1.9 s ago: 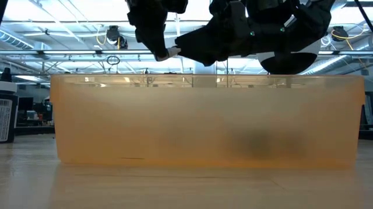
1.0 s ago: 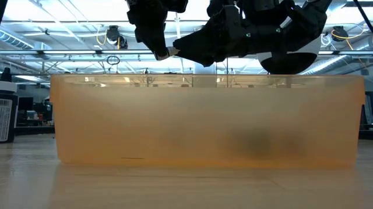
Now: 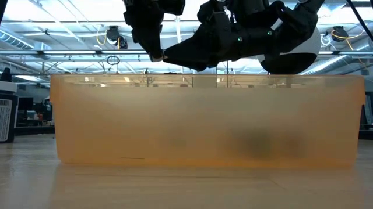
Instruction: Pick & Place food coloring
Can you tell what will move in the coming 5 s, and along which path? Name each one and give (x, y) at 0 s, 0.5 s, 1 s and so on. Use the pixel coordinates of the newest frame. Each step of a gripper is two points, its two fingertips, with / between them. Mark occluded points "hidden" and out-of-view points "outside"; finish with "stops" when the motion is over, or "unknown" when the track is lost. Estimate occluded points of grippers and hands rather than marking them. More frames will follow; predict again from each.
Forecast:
small food coloring bottle: (166, 54) (166, 54) (170, 53) (220, 37) (215, 63) (210, 88) (205, 112) (201, 136) (201, 139) stops
robot's left gripper: (161, 62)/(161, 60) (161, 61)/(162, 60) (167, 61)/(168, 59) (191, 24)/(192, 19) (189, 25)/(190, 20) (155, 26)/(155, 19) (154, 30)/(154, 24) stops
robot's right gripper: (163, 54)/(163, 58) (163, 51)/(163, 55) (169, 55)/(168, 56) (220, 35)/(218, 35) (234, 28)/(231, 28) (213, 86)/(209, 86) (201, 114)/(198, 114) (204, 127)/(200, 126) (208, 127)/(201, 126) (210, 127)/(199, 126) (220, 57)/(210, 59)

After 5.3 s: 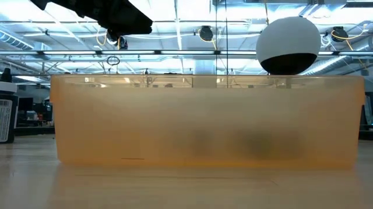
robot's left gripper: (154, 30)/(155, 24) (154, 30)/(155, 24) (153, 33)/(154, 27) (154, 32)/(154, 26) (154, 32)/(154, 26) (153, 34)/(154, 28) (137, 64)/(142, 60) (153, 90)/(164, 85) (154, 112)/(163, 111) (152, 116)/(160, 116) (152, 120)/(158, 121)
robot's right gripper: outside/(255, 3) outside (291, 11)/(287, 20) (286, 11)/(281, 19) (289, 23)/(284, 29) (289, 47)/(285, 52) (289, 49)/(284, 55) stops

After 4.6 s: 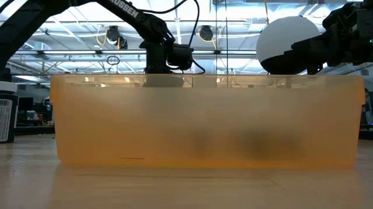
purple food coloring bottle: hidden hidden hidden hidden (155, 37) (157, 73) (159, 94) (161, 101) (165, 104) (168, 107) (171, 109)
robot's left gripper: (151, 118)/(159, 119) (153, 120)/(159, 121) (160, 119)/(164, 120) (152, 63)/(152, 61) (164, 40)/(163, 34) (162, 79)/(161, 78) (153, 103)/(152, 103) (165, 105)/(164, 104) (166, 105)/(165, 104) (167, 116)/(166, 115) (166, 111)/(166, 106)

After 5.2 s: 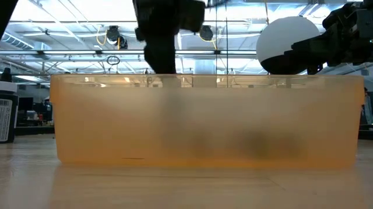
black food coloring bottle: (5, 109) (5, 109) (5, 110) (6, 110) (6, 110) (41, 79) (108, 43) (133, 65) (132, 91) (133, 98) (134, 106)
robot's left gripper: (170, 88)/(173, 78) (78, 44)/(92, 40) (10, 66)/(35, 66) (1, 102)/(23, 104) outside/(14, 113) (18, 102)/(27, 101) (114, 33)/(121, 25) (131, 68)/(136, 64) (128, 85)/(134, 83) (134, 91)/(140, 89) (130, 107)/(136, 106)

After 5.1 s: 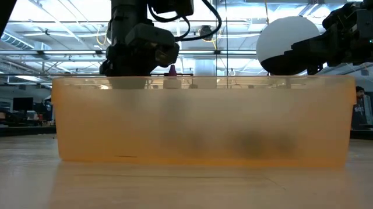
small food coloring bottle: (197, 139) (184, 139) stops
purple food coloring bottle: (173, 109) (164, 109) (164, 109) (164, 109) (164, 109) (164, 109) (164, 109) (164, 109) (164, 109) (164, 109) hidden
translucent orange bin: (203, 121) (189, 120) stops
robot's left gripper: (127, 110)/(133, 109) (124, 112)/(139, 109) (140, 84)/(156, 73) (125, 55)/(135, 53) (114, 81)/(126, 81) (107, 104)/(118, 103) (106, 120)/(116, 119) (107, 121)/(117, 120) (111, 120)/(116, 120) (134, 64)/(139, 59) outside

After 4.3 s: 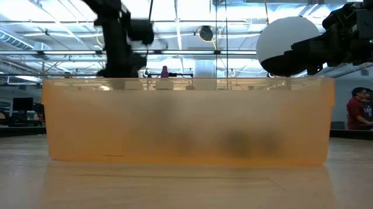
green food coloring bottle: hidden hidden hidden (158, 75) (164, 99) (166, 104) stops
robot's left gripper: (121, 102)/(126, 101) outside (167, 30)/(168, 19) (158, 92)/(158, 89) (162, 103)/(163, 100) (160, 54)/(162, 30) (100, 36)/(109, 32) (72, 80)/(84, 80) (76, 107)/(89, 106) (74, 114)/(86, 113) (76, 114)/(83, 114)

